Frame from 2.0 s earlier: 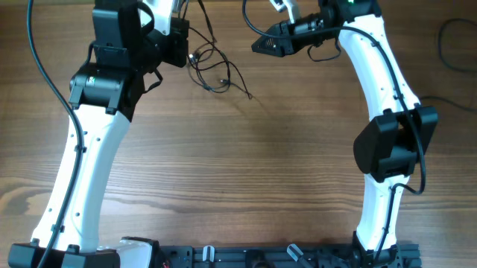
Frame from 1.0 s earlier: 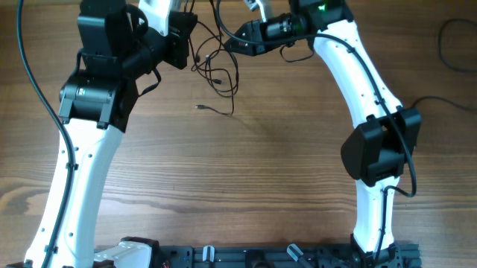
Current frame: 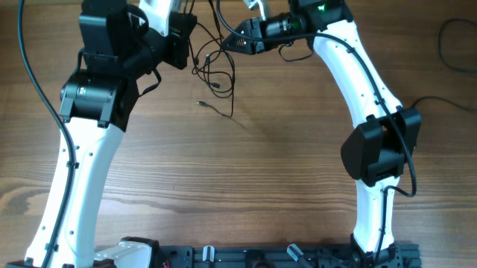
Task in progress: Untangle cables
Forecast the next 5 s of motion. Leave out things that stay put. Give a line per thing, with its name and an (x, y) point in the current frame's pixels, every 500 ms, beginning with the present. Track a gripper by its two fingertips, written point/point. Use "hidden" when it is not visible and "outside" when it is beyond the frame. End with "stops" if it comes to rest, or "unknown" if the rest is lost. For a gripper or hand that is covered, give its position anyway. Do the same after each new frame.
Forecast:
thin black cable: (215, 72) (216, 60) (217, 49) (229, 42) (244, 38) (247, 36) (244, 36) (248, 44) (235, 61) (235, 77) (250, 82)
black USB cable: (210, 45) (211, 37) (212, 30) (219, 27) (228, 26) (224, 27) (215, 26) (217, 37) (200, 42) (203, 56) (234, 58)
robot's left gripper: (194, 19)/(194, 19) (193, 9)/(193, 9) (180, 13)/(180, 13) (151, 17)/(151, 17) (155, 20)/(155, 20) (145, 21)/(145, 21) (138, 21)/(139, 21) (144, 25)/(144, 25) (163, 26)/(163, 26) (175, 29)/(175, 29) (209, 34)/(209, 34)
robot's right gripper: (223, 47)/(230, 46) (225, 51)/(230, 51) (245, 36)/(245, 37) (311, 26)/(312, 26) (329, 31)/(329, 31) (347, 34)/(347, 34) (364, 37)/(364, 38) (364, 40)/(364, 40) (316, 45)/(329, 46) (280, 59)/(291, 52) (235, 66)/(241, 50)

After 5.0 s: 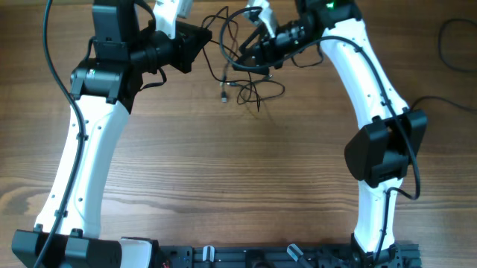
thin black cable: (250, 82) (251, 83) (253, 84) (285, 97) (266, 93) (270, 100) (265, 96) (264, 94) (273, 99) (277, 100) (277, 100)
black USB cable: (234, 58) (236, 61) (253, 60) (291, 60) (277, 58) (277, 63) (278, 65) (284, 67) (303, 73) (304, 90) (302, 93)
robot's left gripper: (209, 34)/(209, 34) (200, 28)/(212, 34) (172, 35)/(209, 46) (211, 55)/(237, 64) (250, 61)/(270, 80) (239, 60)/(263, 77) (244, 69)/(261, 80) (227, 67)/(228, 67) (193, 66)/(211, 69) (193, 74)/(211, 77) (195, 75)/(213, 78)
robot's right gripper: (235, 66)/(241, 50) (235, 54)/(235, 53) (272, 38)/(272, 38) (293, 2)/(294, 2) (281, 7)/(281, 6) (275, 7)/(275, 7) (276, 3)/(277, 3) outside outside (315, 38)/(316, 38) (320, 66)/(320, 66)

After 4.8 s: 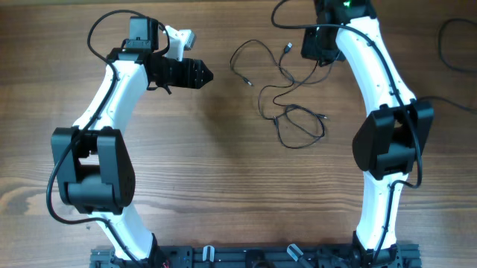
robot's left gripper: (195, 75)/(213, 77) (196, 76)/(214, 78) (200, 77)/(218, 79) (200, 74)/(218, 77) (199, 69)/(217, 73) stops
robot's right gripper: (317, 56)/(317, 56) (320, 78)/(320, 78) (320, 87)/(333, 93) (319, 84)/(333, 92) (321, 88)/(335, 96) (327, 90)/(327, 90) (321, 65)/(321, 65) (324, 61)/(335, 67) (320, 63)/(334, 70) (304, 77)/(317, 83) (313, 76)/(326, 83)

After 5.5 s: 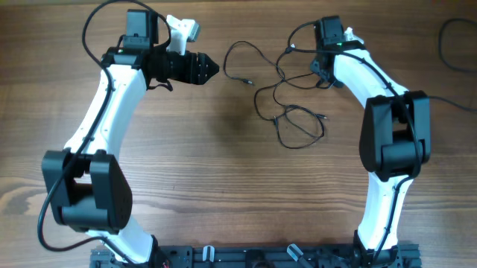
thin black cable: (276, 100) (276, 100) (276, 100) (276, 100) (274, 100) (285, 104) (294, 123) (298, 109) stops
black USB cable: (298, 93) (298, 93) (299, 94) (300, 93) (304, 83) (319, 80) (312, 92) (305, 85) stops
robot's left gripper: (200, 65)/(218, 69) (198, 60)/(217, 65) (198, 59)/(217, 65) (198, 59)/(217, 65) (198, 59)/(217, 65) (203, 67)/(223, 73) (241, 83)/(260, 97) (253, 87)/(269, 103) (274, 88)/(290, 103) (288, 102)/(303, 116) (286, 96)/(301, 105)
robot's right gripper: (326, 67)/(338, 75) (318, 58)/(331, 67) (318, 67)/(334, 76) (327, 73)/(328, 73) (315, 49)/(316, 49) (335, 39)/(335, 39) (332, 31)/(332, 31) outside outside stops

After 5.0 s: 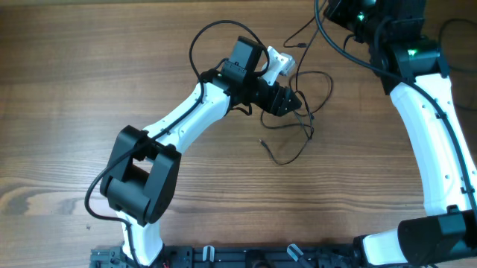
thin black cable: (298, 109) (294, 103) (288, 97) (297, 98) (295, 99) (292, 102) (288, 108) (288, 109) (290, 107) (299, 98) (301, 98)
black USB cable: (304, 83) (300, 77) (315, 73) (331, 79) (323, 89) (308, 108) (302, 124) (301, 128) (301, 120) (307, 85) (334, 73)
robot's left gripper: (286, 96)/(300, 105) (285, 99)/(285, 99) (207, 75)/(209, 75) (164, 79)/(170, 78) (195, 82)/(202, 81) (194, 79)/(203, 79) (191, 72)/(201, 72) (191, 73)/(201, 73) (191, 74)/(201, 73) (203, 76)/(213, 77) (204, 77)/(214, 77)
robot's right gripper: outside outside (388, 16)/(389, 16) (398, 21)/(398, 22) (361, 52)/(361, 52) (322, 84)/(322, 84) (299, 104)/(299, 104) (298, 112)/(299, 112) (299, 102)/(300, 102) (329, 16)/(329, 16) outside

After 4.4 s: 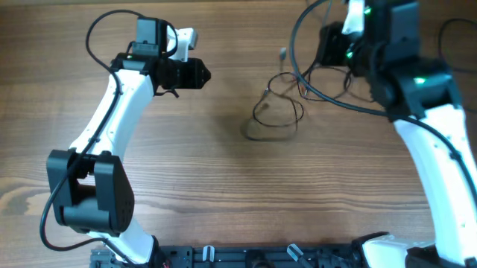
black USB cable: (302, 88) (328, 76) (342, 69) (335, 70) (362, 103) (369, 118) (373, 107) (386, 104) (435, 147) (462, 172) (464, 145)
robot's left gripper: (200, 75)/(210, 76) (204, 76)/(214, 77) (204, 75)/(214, 76) (205, 75)/(215, 76) (205, 74)/(215, 74) (204, 74)/(216, 75) (204, 74)/(216, 75) stops
robot's right gripper: (322, 30)/(322, 30) outside outside (344, 0)/outside outside (450, 42)/(451, 42) (417, 26)/(418, 26) outside outside outside outside

